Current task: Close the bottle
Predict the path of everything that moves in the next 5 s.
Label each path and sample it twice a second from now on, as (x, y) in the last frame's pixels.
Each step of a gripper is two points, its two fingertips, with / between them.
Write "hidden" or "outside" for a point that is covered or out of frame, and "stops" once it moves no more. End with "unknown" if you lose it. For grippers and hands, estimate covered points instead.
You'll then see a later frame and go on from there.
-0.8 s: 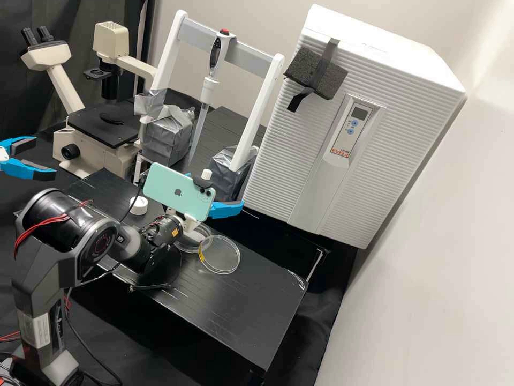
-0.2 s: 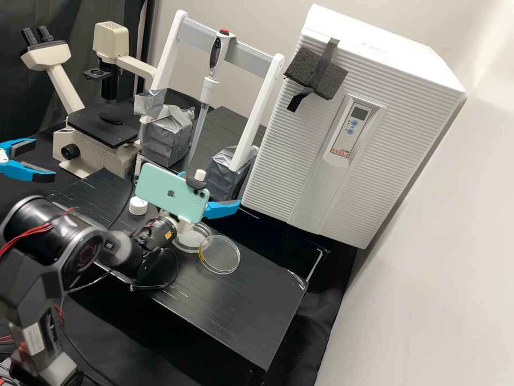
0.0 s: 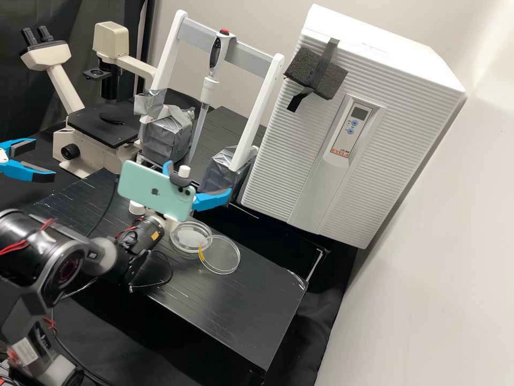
white bottle cap: (138, 205) hidden (138, 205) (138, 205) (138, 205) (138, 205) (138, 205) (138, 204) (135, 203) (142, 193) (155, 184)
robot's right gripper: (228, 194)/(161, 162) (173, 197)/(96, 178) (171, 210)/(96, 190) (146, 200)/(126, 195) (146, 200)/(126, 195) (146, 200)/(126, 195) (146, 200)/(126, 195) (166, 179)/(147, 172) (183, 182)/(165, 176) (187, 183)/(169, 177) (190, 188)/(173, 182)

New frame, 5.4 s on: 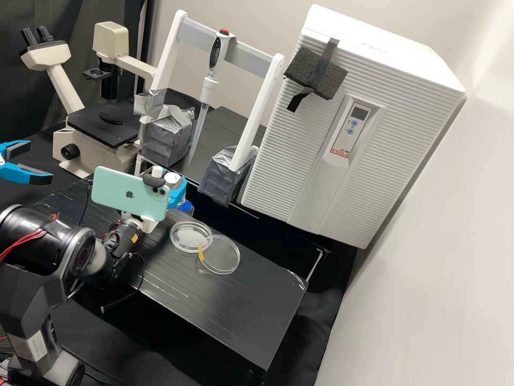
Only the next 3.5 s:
white bottle cap: (173, 181) (174, 186) (177, 186) (179, 188) stops
robot's right gripper: (182, 179)/(163, 172) (186, 183)/(168, 177) (187, 185)/(169, 179) (190, 188)/(173, 182) (189, 188)/(172, 181) (187, 187)/(170, 181) (207, 201)/(141, 177) (207, 200)/(141, 177)

